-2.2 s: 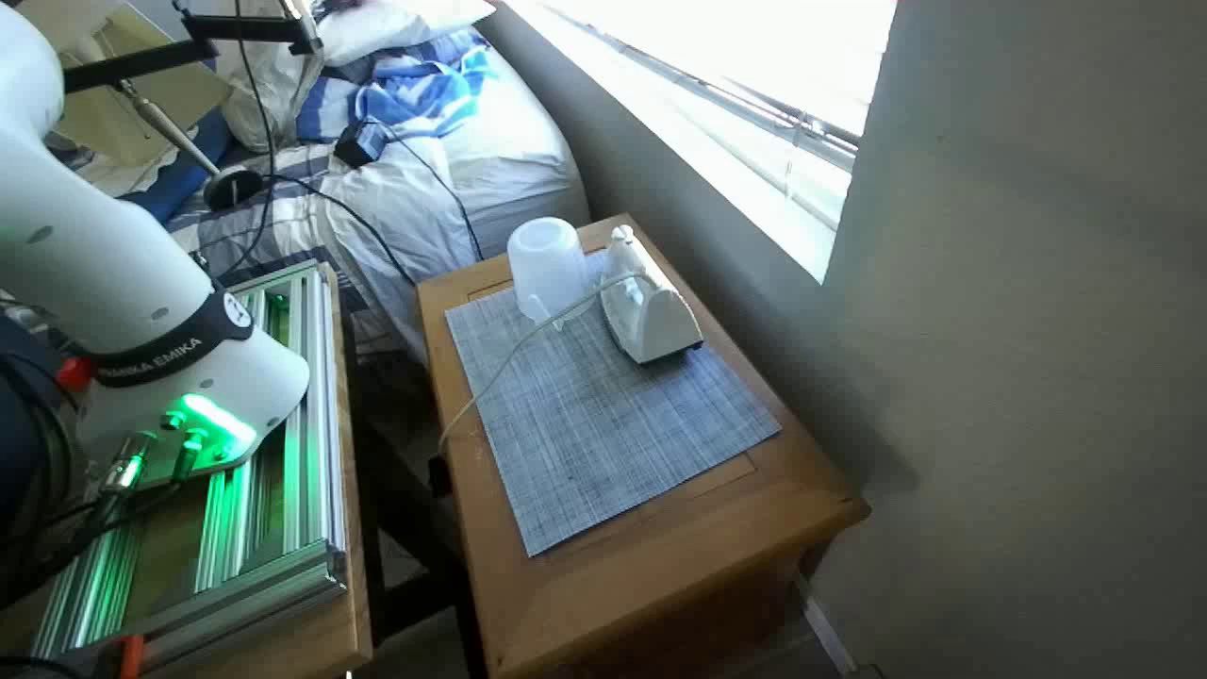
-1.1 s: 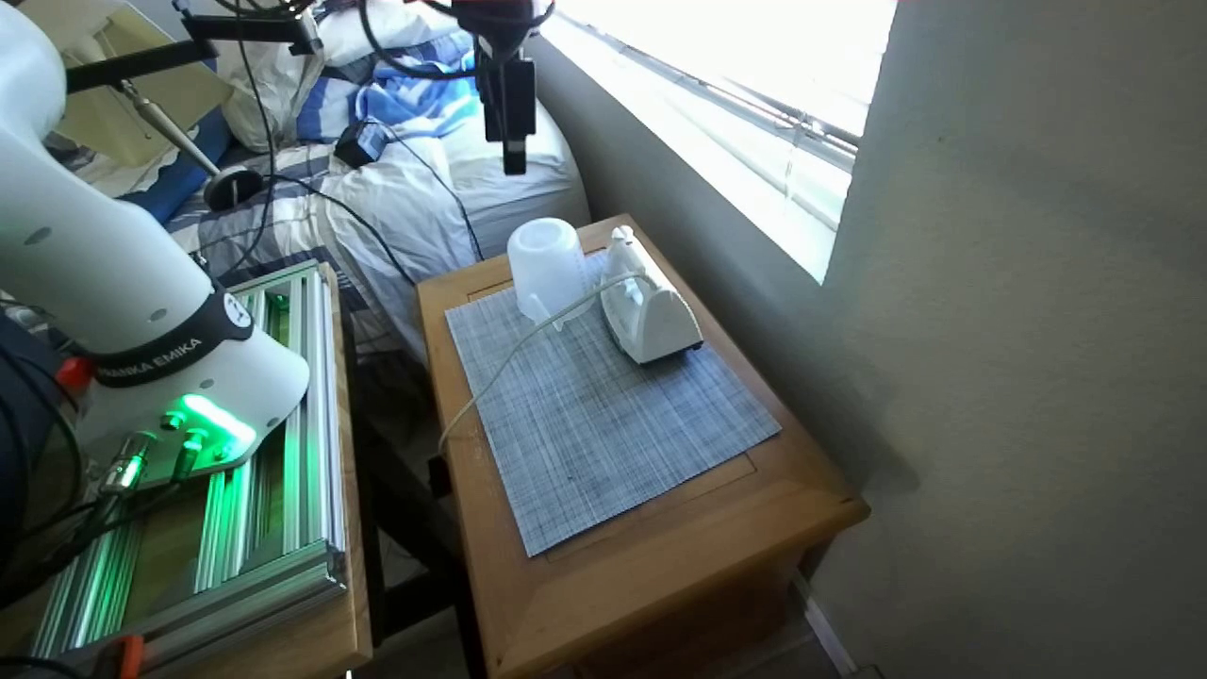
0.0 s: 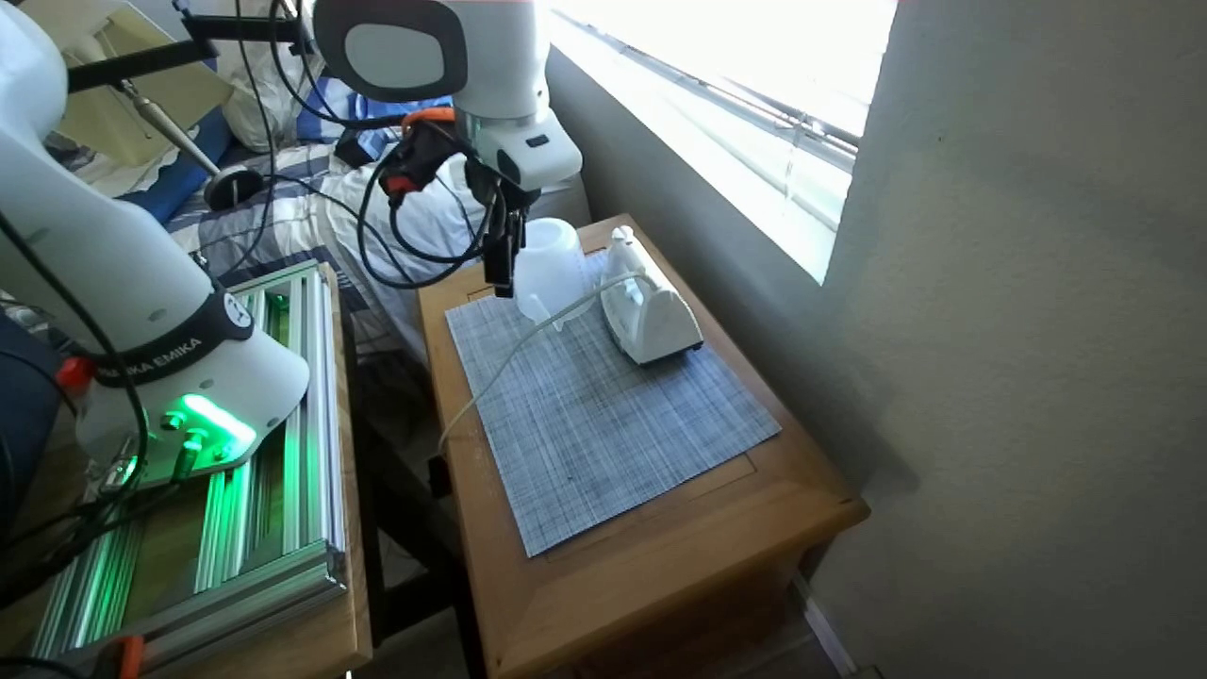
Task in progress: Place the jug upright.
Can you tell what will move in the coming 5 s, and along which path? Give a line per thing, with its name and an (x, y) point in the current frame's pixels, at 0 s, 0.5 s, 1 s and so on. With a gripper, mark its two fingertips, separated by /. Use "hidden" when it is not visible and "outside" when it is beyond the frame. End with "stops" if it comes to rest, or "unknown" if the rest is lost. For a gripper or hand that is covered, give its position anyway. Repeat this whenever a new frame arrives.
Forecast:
gripper: (506, 294)/(517, 248) (496, 299)/(517, 253) (485, 311)/(523, 268) (492, 316)/(532, 282) (506, 317)/(553, 278) (511, 317)/(556, 278) (501, 322)/(548, 286) (501, 322)/(549, 293) (503, 318)/(557, 293) (515, 315)/(553, 301) (515, 321)/(558, 307)

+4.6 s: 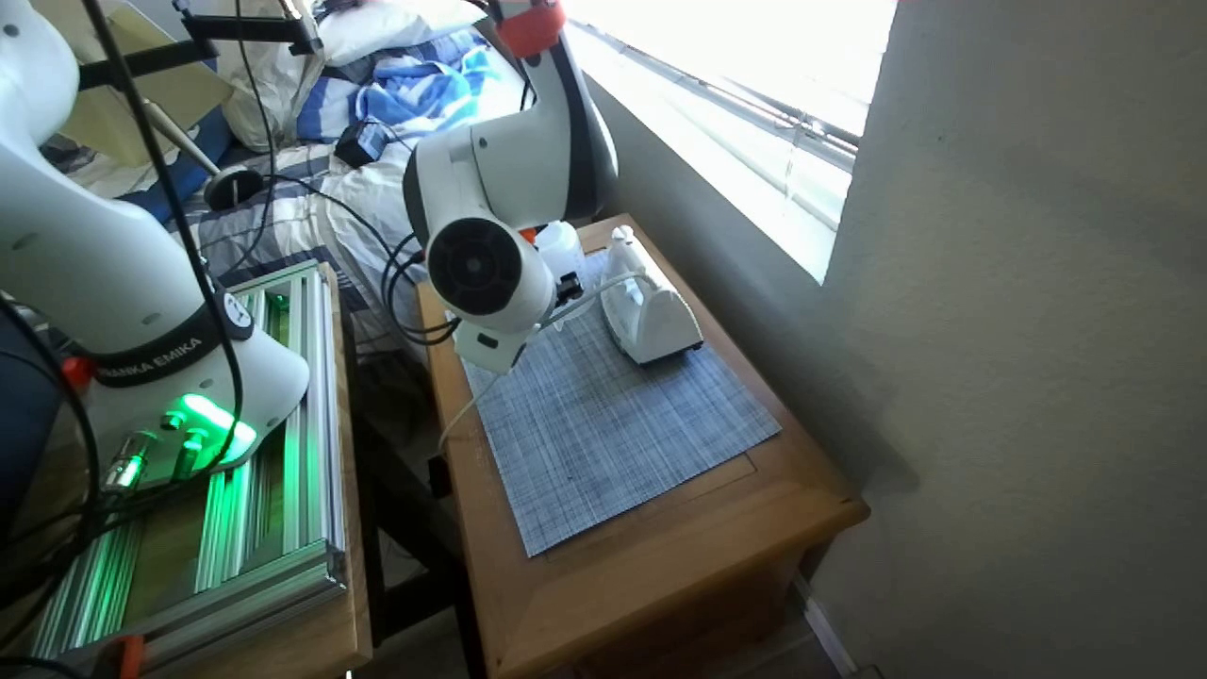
gripper: (514, 317)/(555, 302) (518, 321)/(555, 309) (530, 318)/(544, 313) (532, 318)/(546, 313) (533, 318)/(548, 311) (529, 312)/(544, 305) (546, 308)/(560, 300) (563, 304)/(577, 296) (564, 298)/(579, 289) (555, 296)/(570, 289) (556, 273)/(570, 266)

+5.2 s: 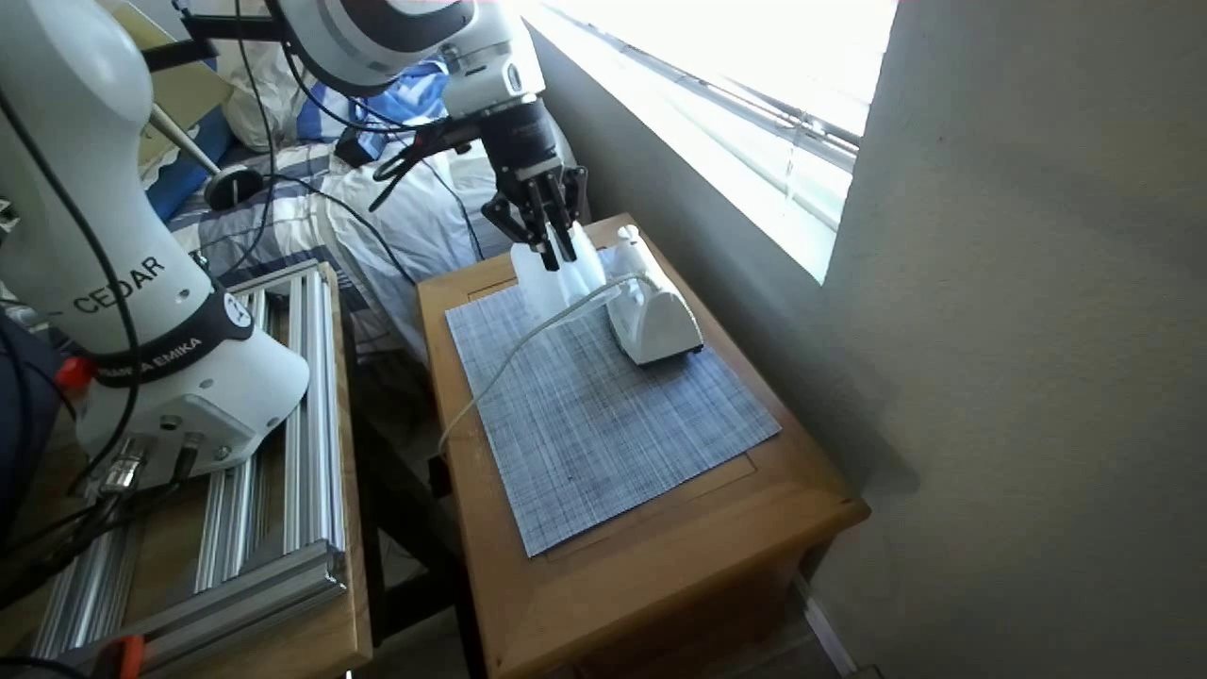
translucent plastic jug: (558, 277) (550, 289) (547, 300) (547, 307) (538, 321) (481, 347) (402, 368) stops
gripper: (555, 266)/(569, 258) (542, 265)/(556, 259) (531, 263)/(547, 258) (528, 268)/(544, 263) (528, 277)/(552, 270) (521, 278)/(577, 260) (537, 279)/(599, 255) (555, 274)/(611, 242) (584, 268)/(632, 225) (591, 269)/(628, 217) (586, 270)/(618, 216)

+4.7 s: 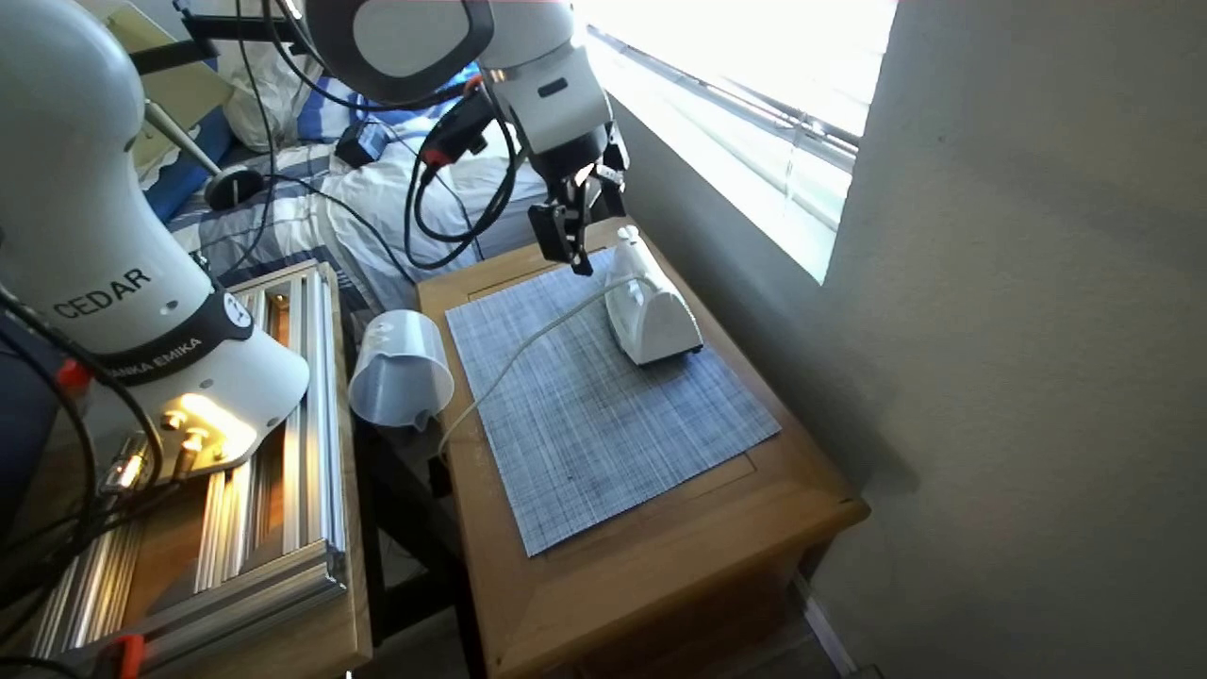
gripper: (586, 269)/(618, 215) (585, 270)/(617, 217) (541, 296)/(560, 244) (491, 317)/(496, 262) (428, 332)/(426, 277) (391, 346)/(388, 286) (408, 344)/(407, 283) (416, 348)/(416, 288) (405, 349)/(404, 307) (403, 336)/(403, 325) (407, 324)/(407, 320)

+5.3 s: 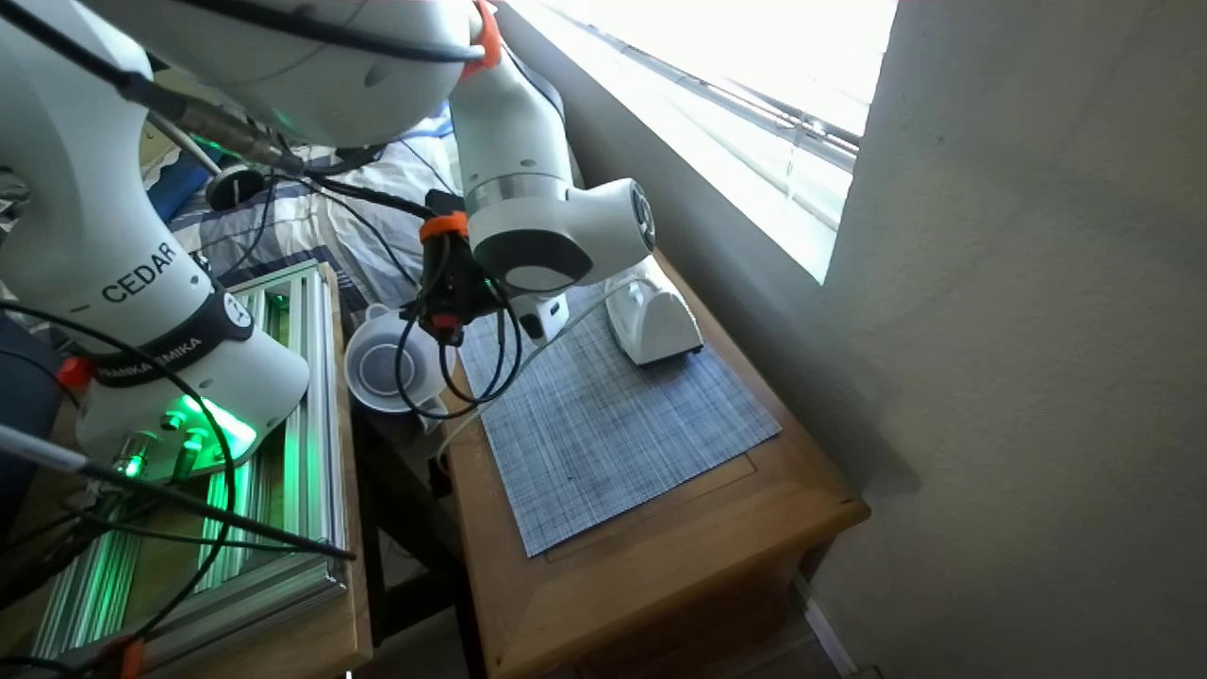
translucent plastic jug: (396, 360) (409, 338) (458, 311) (476, 315) (494, 318) (501, 325) (507, 331) stops
gripper: (406, 320)/(406, 317) (414, 296)/(414, 294) (450, 265)/(450, 262) (479, 262)/(479, 260) (486, 268)/(485, 266) (478, 268)/(478, 266) (491, 284)/(491, 282) (501, 298)/(500, 290) (513, 298)/(511, 273) (526, 287)/(521, 254) (530, 304)/(515, 266)

